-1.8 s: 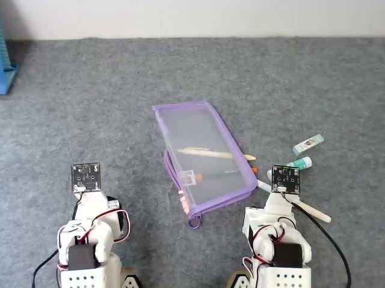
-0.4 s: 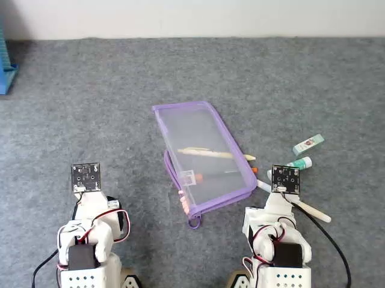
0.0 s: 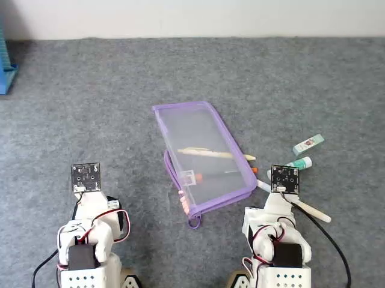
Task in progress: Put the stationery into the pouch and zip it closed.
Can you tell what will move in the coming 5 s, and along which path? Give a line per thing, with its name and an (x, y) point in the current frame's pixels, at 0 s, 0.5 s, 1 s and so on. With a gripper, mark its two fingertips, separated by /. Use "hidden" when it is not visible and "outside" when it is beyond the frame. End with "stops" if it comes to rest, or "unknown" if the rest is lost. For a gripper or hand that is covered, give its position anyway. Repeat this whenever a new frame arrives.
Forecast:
purple mesh zip pouch: (204, 156) (204, 156) (204, 156) (204, 155) (201, 112) (201, 102) (202, 95) stops
orange and black marker: (219, 174) (219, 174) (219, 174) (219, 174) (221, 166) stops
right gripper: (263, 210)/(268, 210) (254, 197)/(266, 199) (239, 194)/(258, 194) (221, 200)/(238, 196) (210, 161)/(229, 158) (201, 151)/(219, 150) (192, 144)/(210, 143) (185, 145)/(203, 145) (183, 149)/(201, 149) (185, 148)/(202, 149) (188, 145)/(204, 145)

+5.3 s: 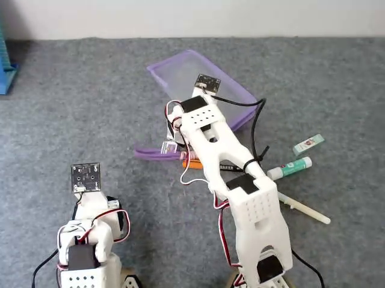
purple mesh zip pouch: (202, 94) (197, 91) (197, 91) (197, 91) (197, 91) (195, 89) (192, 80) (184, 96) (180, 120) (183, 133) (185, 145)
left gripper: (100, 207)/(105, 207) (100, 207)/(105, 207) (100, 207)/(105, 207) (100, 207)/(105, 207) (100, 207)/(105, 207) (100, 207)/(105, 207) (100, 207)/(105, 207) (100, 207)/(105, 207) (100, 207)/(105, 207) (101, 199)/(105, 199) (101, 191)/(106, 192)
right gripper: (188, 149)/(203, 147) (188, 150)/(200, 145) (181, 151)/(193, 145) (179, 155)/(186, 149) (178, 155)/(183, 151) (178, 154)/(183, 151) (171, 139)/(176, 136) (180, 151)/(185, 149) (190, 169)/(195, 166) (193, 183)/(197, 180) (195, 197)/(200, 194)

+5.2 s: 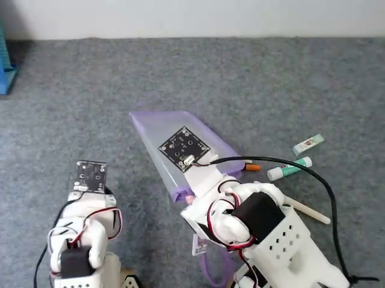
purple mesh zip pouch: (186, 150) (183, 147) (184, 147) (182, 144) (180, 141) (183, 141) (185, 146) (187, 146) (191, 145) (183, 148) (165, 155)
left gripper: (102, 188)/(106, 188) (105, 176)/(143, 178) (146, 185)/(181, 198) (149, 179)/(177, 187) (152, 174)/(171, 177) (146, 171)/(154, 173) (132, 171)/(137, 171) (131, 169)/(145, 171) (138, 162)/(158, 169) (139, 160)/(146, 167) (123, 169)/(128, 172)
right gripper: (196, 203)/(201, 199) (189, 194)/(194, 191) (194, 188)/(199, 184) (194, 188)/(199, 184) (194, 189)/(199, 185) (202, 187)/(207, 183) (227, 182)/(232, 179) (245, 181)/(251, 177) (247, 184)/(253, 181) (245, 181)/(251, 178) (234, 154)/(245, 149)

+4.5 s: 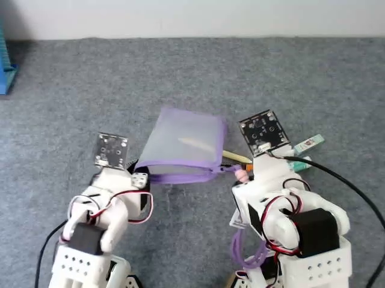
purple mesh zip pouch: (183, 148) (165, 155) (161, 167) (154, 169) (148, 171) (146, 168) (147, 161) (148, 156) (148, 157) (149, 159) (149, 160)
green and white glue stick: (290, 169) (290, 169) (290, 169) hidden hidden hidden hidden (290, 168) (288, 167) (278, 163) (239, 160)
left gripper: (139, 160)/(146, 167) (123, 169)/(128, 172) (122, 181)/(127, 183) (113, 178)/(119, 181) (105, 175)/(111, 178) (103, 170)/(109, 174) (107, 161)/(112, 164) (110, 155)/(114, 158) stops
right gripper: (245, 181)/(251, 178) (234, 154)/(245, 149) (229, 153)/(241, 148) (248, 160)/(265, 156) (267, 167)/(289, 165) (282, 164)/(304, 167) (287, 160)/(307, 164) (292, 158)/(307, 164) (293, 157)/(304, 166) (282, 150)/(293, 159) (239, 146)/(251, 148)

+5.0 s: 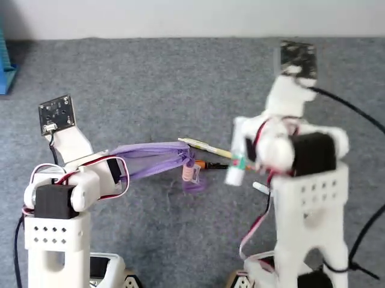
purple mesh zip pouch: (149, 160) (149, 158) (147, 154) (149, 152) (149, 144) stops
green and white glue stick: (239, 160) (189, 143) (183, 124) (125, 120) (131, 127) (134, 152) stops
left gripper: (110, 157)/(115, 160) (110, 155)/(115, 158) (109, 151)/(114, 154) (111, 149)/(115, 153) (111, 143)/(116, 147) stops
right gripper: (239, 146)/(251, 148) (175, 144)/(197, 132) (168, 120)/(193, 107) (108, 115)/(128, 97) (116, 124)/(132, 108) (144, 130)/(168, 104) (214, 141)/(238, 127) (283, 152)/(307, 150) (297, 138)/(317, 146) (301, 137)/(316, 148) (306, 136)/(316, 147)

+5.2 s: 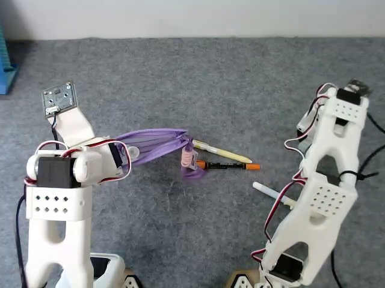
pale green eraser: (313, 141) (303, 126) (267, 132) (200, 147) (144, 132) (132, 136) (133, 140) (137, 144) (142, 148) (146, 149) (146, 148)
right gripper: (307, 136)/(315, 146) (292, 125)/(301, 133) (259, 141)/(270, 141) (192, 159)/(209, 152) (138, 144)/(154, 132) (130, 148)/(147, 127) (136, 146)/(148, 131) (144, 146)/(152, 136) (152, 149)/(157, 143) (213, 150)/(216, 147) (264, 169)/(269, 168)

